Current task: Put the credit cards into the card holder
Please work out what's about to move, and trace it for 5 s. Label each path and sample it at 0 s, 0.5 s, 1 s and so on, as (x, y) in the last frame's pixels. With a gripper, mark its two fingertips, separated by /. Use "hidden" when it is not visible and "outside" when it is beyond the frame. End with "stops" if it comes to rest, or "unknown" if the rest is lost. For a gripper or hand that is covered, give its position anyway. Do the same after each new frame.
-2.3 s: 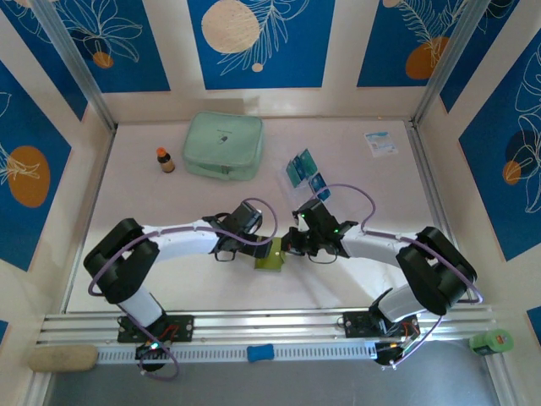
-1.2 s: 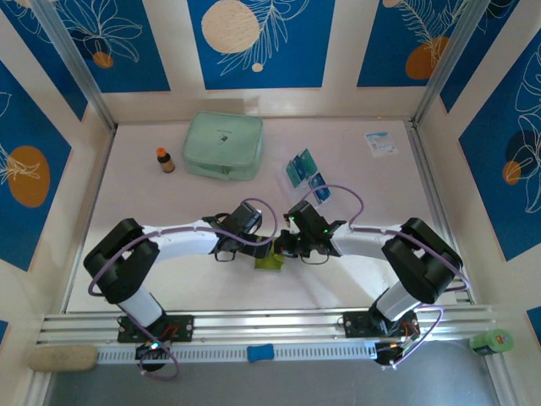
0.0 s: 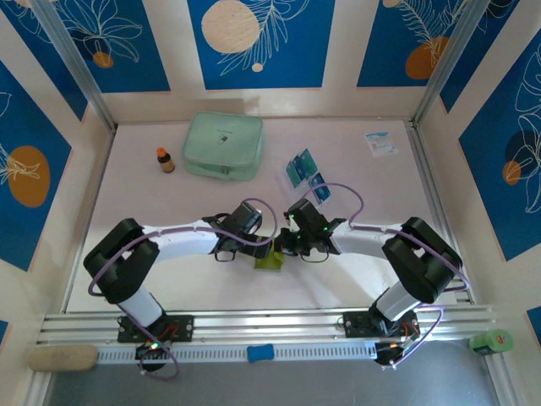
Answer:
robot's right gripper: (276, 249)/(276, 249) (276, 250)/(276, 250) (278, 248)/(279, 248) (277, 248)/(277, 248) (277, 249)/(277, 249) (277, 249)/(277, 250) (277, 250)/(277, 250) (277, 252)/(277, 252) (284, 248)/(284, 248) (292, 248)/(292, 248) (295, 249)/(296, 249)

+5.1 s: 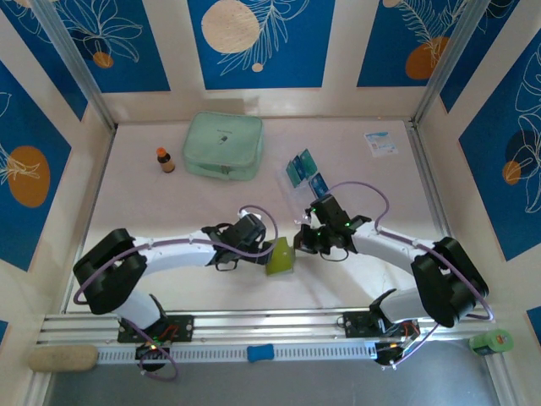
robot's left gripper: (237, 243)/(265, 251) (244, 240)/(270, 251) (246, 241)/(272, 252) (246, 241)/(272, 252) (246, 241)/(273, 252) (247, 241)/(273, 252) (246, 241)/(273, 252) (247, 241)/(273, 252) (247, 241)/(273, 252) (246, 240)/(272, 249) (239, 211)/(267, 214)
robot's right gripper: (296, 246)/(296, 246) (295, 242)/(295, 242) (293, 241)/(293, 241) (290, 245)/(290, 245) (289, 248)/(289, 248) (287, 248)/(287, 249) (286, 249)/(286, 249) (286, 249)/(287, 249) (287, 251)/(287, 251) (283, 249)/(287, 250) (283, 219)/(305, 227)

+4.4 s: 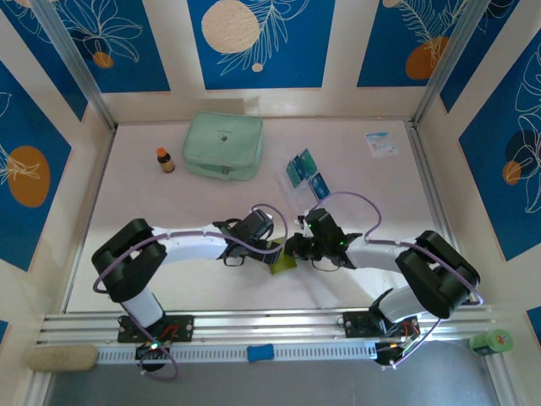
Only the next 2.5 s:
robot's left gripper: (246, 241)/(273, 251) (241, 221)/(268, 225) (182, 191)/(214, 188) (145, 203)/(176, 201) (159, 198)/(188, 200) (159, 192)/(188, 194)
robot's right gripper: (285, 249)/(286, 250) (278, 226)/(297, 232) (347, 192)/(370, 208) (370, 191)/(397, 204) (348, 194)/(375, 197) (345, 190)/(373, 191)

